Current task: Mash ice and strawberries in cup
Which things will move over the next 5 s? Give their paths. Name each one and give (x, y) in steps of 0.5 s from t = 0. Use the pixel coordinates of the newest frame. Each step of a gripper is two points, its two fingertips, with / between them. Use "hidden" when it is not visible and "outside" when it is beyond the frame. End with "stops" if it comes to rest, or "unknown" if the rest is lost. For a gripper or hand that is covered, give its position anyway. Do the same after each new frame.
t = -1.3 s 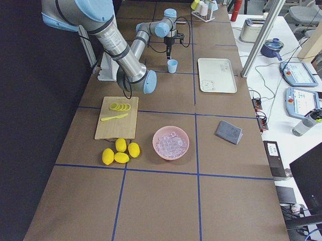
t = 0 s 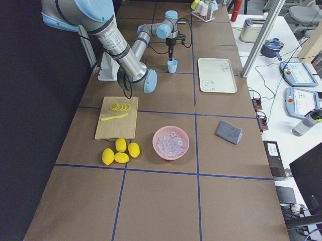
robot's left gripper: outside outside outside (184, 1)/(183, 4) (181, 12)/(181, 16) (177, 23)/(177, 28) (173, 29)/(173, 35) stops
robot's right gripper: (171, 58)/(171, 60) (171, 54)/(171, 61) (174, 53)/(173, 60) (179, 52)/(179, 60) (186, 61)/(187, 70) (192, 80)/(196, 91) (193, 88)/(197, 100) stops

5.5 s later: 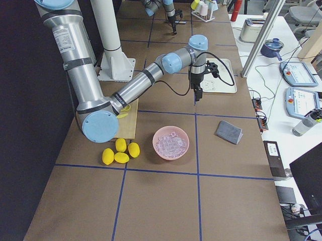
red strawberry: (175, 34) (175, 33) (175, 33) (177, 30) (180, 28) (181, 34) (181, 41) (178, 47) (175, 54) (173, 59) hidden
robot's left gripper: (174, 29)/(175, 34) (175, 30)/(175, 34) (175, 30)/(175, 34) (175, 31)/(176, 33) (181, 26)/(181, 28) (187, 27)/(188, 29) (179, 43)/(180, 45) (176, 53)/(177, 55) (172, 57)/(173, 59) stops
robot's right gripper: (193, 89)/(197, 101) (193, 90)/(197, 101) (193, 90)/(197, 101) (193, 89)/(197, 101) (193, 92)/(198, 103) (195, 104)/(200, 117) (196, 122)/(202, 137) (193, 129)/(199, 145) stops

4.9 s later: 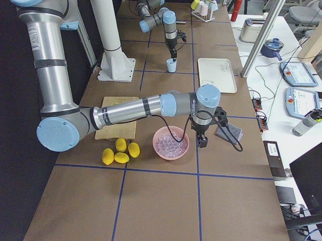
robot's left gripper: (172, 58)/(174, 61) (173, 54)/(175, 60) (179, 43)/(181, 49) (186, 29)/(187, 35) (189, 18)/(189, 24) (187, 9)/(185, 15) (182, 10)/(180, 15) (180, 14)/(180, 19) (179, 17)/(179, 22) (178, 19)/(178, 23) (178, 19)/(178, 24)
robot's right gripper: (193, 129)/(199, 145) (193, 130)/(198, 146) (191, 141)/(198, 158) (182, 155)/(188, 173) (180, 157)/(184, 176) (182, 156)/(185, 175) stops

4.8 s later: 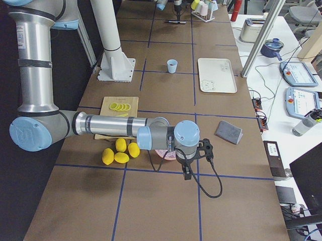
metal muddler with black tip: (175, 22) (175, 22) (176, 22) (176, 22) (182, 20) (188, 17) (191, 19) (187, 26) (184, 33) (181, 37) (179, 41)
robot's left gripper: (178, 19)/(178, 24) (178, 20)/(178, 24) (178, 21)/(178, 24) (178, 22)/(178, 24) (183, 19)/(183, 20) (192, 13)/(191, 14) (198, 16)/(196, 17) (193, 22)/(191, 23) (188, 31)/(186, 31) (181, 37)/(178, 37) (179, 39)/(177, 40)
robot's right gripper: (183, 156)/(186, 175) (183, 156)/(186, 175) (183, 156)/(186, 175) (183, 156)/(186, 175) (183, 156)/(187, 174) (186, 153)/(191, 171) stops

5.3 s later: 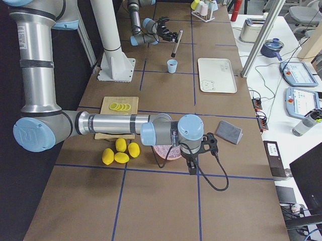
metal muddler with black tip: (177, 44) (178, 47) (178, 50) (178, 53) (177, 55) (177, 55) (181, 50) (187, 40) (193, 31) (195, 28) (191, 23)
robot's left gripper: (180, 41)/(178, 42) (181, 45)/(179, 46) (181, 47)/(179, 48) (181, 49)/(179, 50) (181, 51)/(179, 53) (181, 52)/(179, 53) (182, 48)/(179, 49) (186, 36)/(183, 36) (196, 28)/(194, 28) (201, 28)/(200, 27) (196, 18)/(197, 18)

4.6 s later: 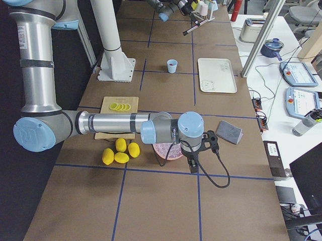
metal muddler with black tip: (196, 27) (189, 21) (182, 15) (178, 15) (175, 17) (174, 18) (174, 20) stops
robot's left gripper: (200, 27)/(199, 26) (194, 15)/(195, 14) (184, 15)/(185, 15) (180, 15)/(180, 16) (177, 17)/(177, 18) (176, 19)/(176, 21) (176, 20)/(176, 21) (178, 17)/(177, 22) (178, 14)/(176, 20) outside/(180, 2) outside

